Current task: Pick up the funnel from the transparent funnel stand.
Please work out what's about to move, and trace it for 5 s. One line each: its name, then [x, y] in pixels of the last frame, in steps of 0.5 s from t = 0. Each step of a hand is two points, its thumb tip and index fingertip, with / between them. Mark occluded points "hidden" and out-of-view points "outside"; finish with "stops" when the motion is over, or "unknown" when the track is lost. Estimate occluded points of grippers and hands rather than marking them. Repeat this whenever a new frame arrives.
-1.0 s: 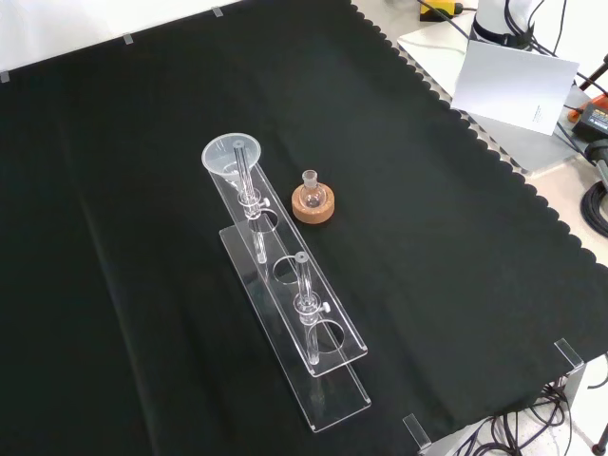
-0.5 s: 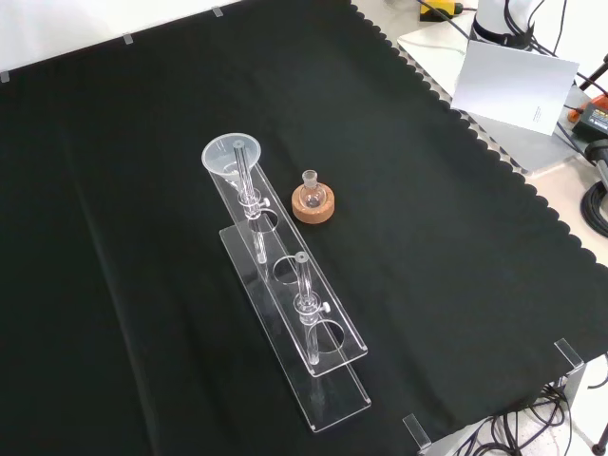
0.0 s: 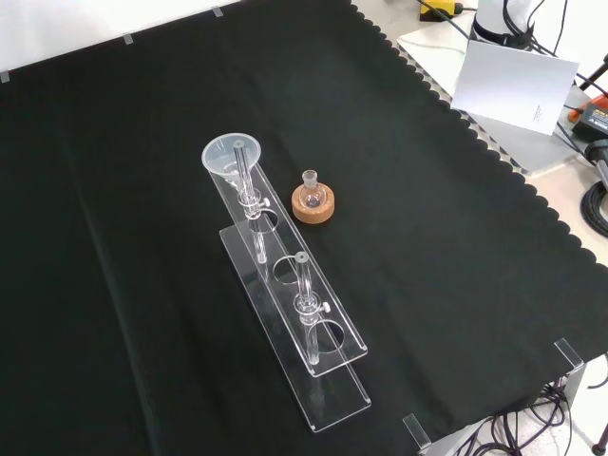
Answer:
robot hand: outside outside outside [251, 35]/[185, 25] [251, 75]/[174, 67] [251, 115]/[163, 110] [257, 141]/[162, 141] [271, 147]/[175, 153] [278, 155]/[183, 164] [276, 162]/[185, 174] [271, 166]/[190, 179]

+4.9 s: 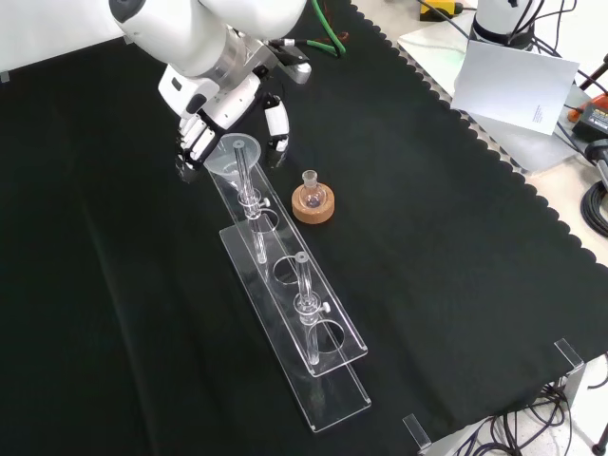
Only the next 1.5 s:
translucent plastic funnel: [232, 160] [232, 160] [235, 158] [237, 143]
robot hand: [272, 166]/[188, 180] [269, 164]/[196, 178] [267, 164]/[200, 171] [269, 150]/[199, 151]

